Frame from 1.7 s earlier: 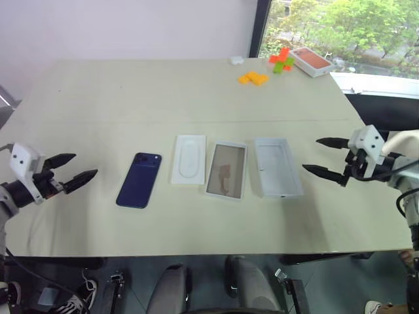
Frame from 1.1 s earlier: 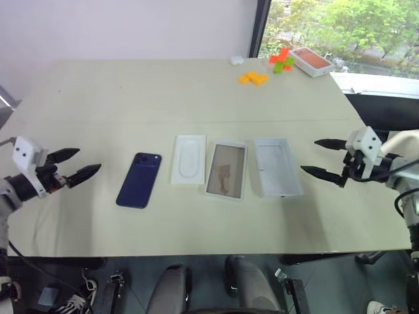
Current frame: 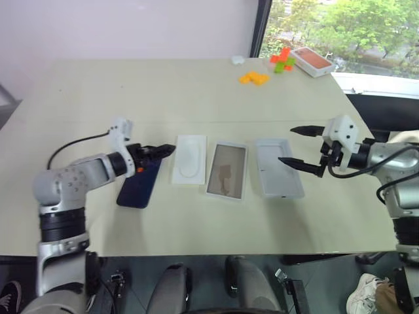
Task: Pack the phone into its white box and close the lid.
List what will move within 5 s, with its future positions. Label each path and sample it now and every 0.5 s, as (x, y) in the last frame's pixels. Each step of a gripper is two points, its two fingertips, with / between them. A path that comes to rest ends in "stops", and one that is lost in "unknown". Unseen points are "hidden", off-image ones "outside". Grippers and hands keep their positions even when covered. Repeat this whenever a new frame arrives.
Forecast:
white insert tray: (189, 159) (189, 159) (189, 159) (193, 151) (210, 152) (225, 165) (226, 168) (228, 169) stops
left gripper: (159, 148)/(176, 147) (173, 151)/(186, 149) (188, 154)/(196, 150) (182, 152)/(188, 150) (198, 153)/(201, 151) (214, 163)/(217, 167) (217, 164)/(220, 173) (222, 165)/(231, 169) (200, 156)/(214, 161) (165, 143)/(182, 158) (160, 146)/(174, 167)
right gripper: (290, 130)/(278, 158) (285, 135)/(274, 164) (280, 140)/(270, 169) (278, 144)/(269, 173) (279, 145)/(272, 174) (279, 147)/(273, 175) (280, 147)/(272, 175) (280, 147)/(272, 175) (270, 146)/(261, 168) (249, 150)/(242, 161) (227, 170)/(225, 172)

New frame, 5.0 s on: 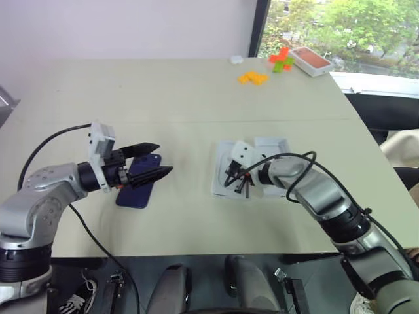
white insert tray: (230, 169) (232, 169) (232, 169) (233, 170) (233, 174) (228, 179) (227, 179) (226, 180) (225, 181) stops
white box base with brown interior: (233, 170) (233, 170) (232, 170) (231, 171) (230, 175) (228, 179) (227, 179) (226, 180) (225, 181) stops
left gripper: (160, 146)/(174, 167) (162, 147)/(176, 169) (163, 148)/(176, 170) (160, 148)/(174, 168) (157, 148)/(172, 166) (157, 147)/(171, 165) (156, 146)/(171, 164) (147, 146)/(162, 161) (138, 146)/(154, 158) (116, 151)/(132, 157) (111, 160)/(120, 161)
right gripper: (227, 170)/(225, 172) (232, 164)/(231, 166) (230, 165)/(229, 167) (224, 178)/(223, 180) (222, 186)/(221, 188) (216, 181)/(215, 183) (219, 170)/(218, 172) (206, 157)/(205, 159) (193, 144)/(192, 145) (182, 151)/(181, 153) (175, 159)/(173, 161)

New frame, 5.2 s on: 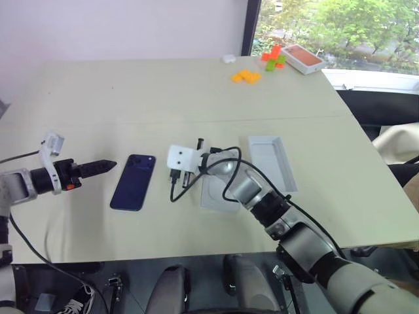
dark blue phone: (134, 182) (134, 182) (146, 184) (153, 183) (160, 182) (161, 177) (162, 177) (166, 180) stops
left gripper: (111, 164)/(117, 163) (124, 176)/(130, 175) (132, 181)/(138, 178) (139, 181)/(145, 177) (145, 181)/(153, 175) (146, 169)/(152, 164) (148, 168)/(154, 163) (151, 176)/(156, 171) (157, 174)/(165, 169) (145, 177)/(159, 170) (141, 182)/(157, 169)
right gripper: (172, 162)/(170, 164) (170, 165)/(169, 167) (164, 172)/(164, 174) (168, 172)/(167, 174) (172, 171)/(171, 173) (173, 170)/(173, 172) stops

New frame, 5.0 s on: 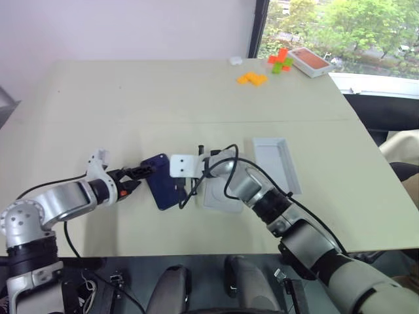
dark blue phone: (163, 181) (163, 179) (162, 179) (159, 174) (153, 163) (147, 152) (151, 156) (156, 156) (160, 155) (175, 150) (196, 159)
white insert tray: (224, 181) (224, 181) (224, 181) (224, 181) (224, 181) (224, 181) (223, 179) (216, 175) (211, 169) stops
white box base with brown interior: (224, 181) (224, 181) (224, 181) (224, 181) (224, 181) (224, 181) (223, 180) (216, 175) (211, 170) stops
left gripper: (141, 182)/(157, 169) (156, 181)/(169, 165) (158, 182)/(167, 173) (158, 180)/(162, 176) (152, 170)/(156, 166) (146, 160)/(150, 156) (151, 164)/(155, 161) (155, 164)/(159, 161) (159, 163)/(164, 160) (172, 157)/(177, 154) (194, 164)/(199, 161)
right gripper: (176, 171)/(175, 173) (177, 171)/(177, 173) (176, 171)/(176, 173) (184, 173)/(183, 179) (203, 177)/(201, 195) (223, 182)/(219, 210) (220, 195)/(219, 214) (216, 195)/(216, 205) (210, 188)/(209, 201) (215, 175)/(213, 199) (228, 148)/(224, 172)

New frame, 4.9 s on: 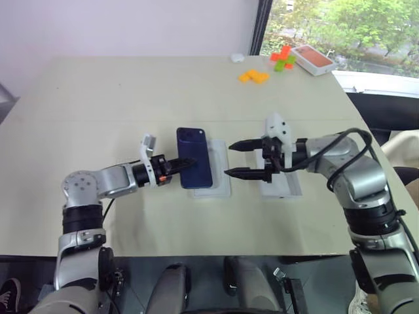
dark blue phone: (194, 158) (203, 162) (209, 164) (210, 166) stops
left gripper: (192, 164)/(197, 162) (201, 163)/(206, 160) (200, 167)/(215, 154) (199, 170)/(215, 162) (199, 168)/(211, 162) (189, 160)/(198, 156) (179, 155)/(186, 152) (172, 157)/(178, 165) (164, 158)/(170, 178) (158, 156)/(168, 174) (159, 156)/(169, 166)
right gripper: (228, 148)/(224, 172) (228, 148)/(223, 172) (227, 149)/(223, 173) (227, 146)/(221, 170) (223, 145)/(218, 169) (224, 145)/(218, 166) (223, 154)/(220, 162) (232, 155)/(227, 165) (244, 147)/(232, 170) (244, 142)/(233, 157) (241, 144)/(234, 150)

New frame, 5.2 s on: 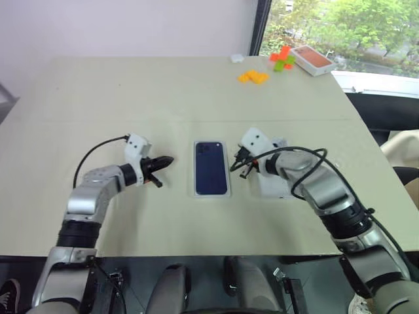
dark blue phone: (211, 167) (215, 169) (224, 180) stops
white insert tray: (212, 167) (215, 169) (224, 181) stops
white box base with brown interior: (212, 169) (215, 170) (224, 181) stops
white box lid: (278, 167) (278, 167) (278, 167) (278, 167) (278, 167) (278, 167) (278, 167) (275, 157) (245, 136) (205, 132) (201, 147)
left gripper: (172, 159)/(174, 159) (195, 167)/(197, 169) (204, 177)/(206, 178) (199, 170)/(201, 172) (193, 162)/(195, 164) (175, 148)/(187, 167) (172, 148)/(184, 170) (172, 145)/(184, 167) (160, 135)/(174, 154) (145, 126)/(160, 140) (148, 130)/(163, 146)
right gripper: (236, 156)/(234, 158) (233, 166)/(232, 167) (243, 176)/(242, 178) (246, 169)/(244, 172) (249, 160)/(246, 165) (259, 158)/(239, 169) (268, 162)/(248, 170) (254, 161)/(252, 163) (232, 139)/(229, 140) (201, 131)/(198, 128) (196, 144)/(193, 141)

